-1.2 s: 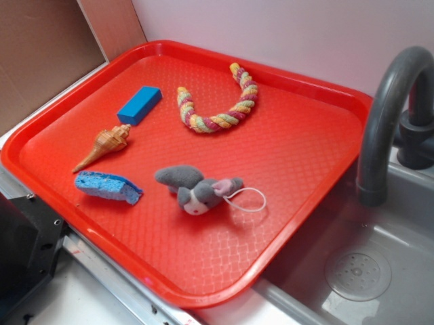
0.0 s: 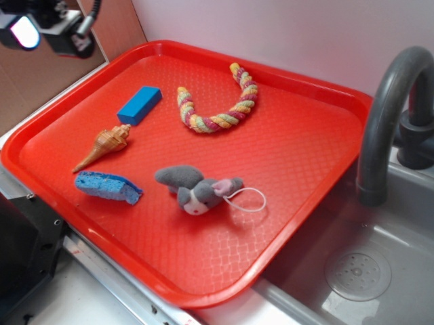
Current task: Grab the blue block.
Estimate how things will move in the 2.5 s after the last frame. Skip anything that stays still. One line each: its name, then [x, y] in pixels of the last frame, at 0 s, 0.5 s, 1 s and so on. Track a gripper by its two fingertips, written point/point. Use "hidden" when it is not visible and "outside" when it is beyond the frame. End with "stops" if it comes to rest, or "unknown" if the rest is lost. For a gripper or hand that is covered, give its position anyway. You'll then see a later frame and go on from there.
robot's right gripper: [39, 55]/[82, 61] [87, 74]/[127, 78] [113, 84]/[148, 87] [137, 100]/[168, 102] [142, 103]/[170, 106] [148, 105]/[171, 110]

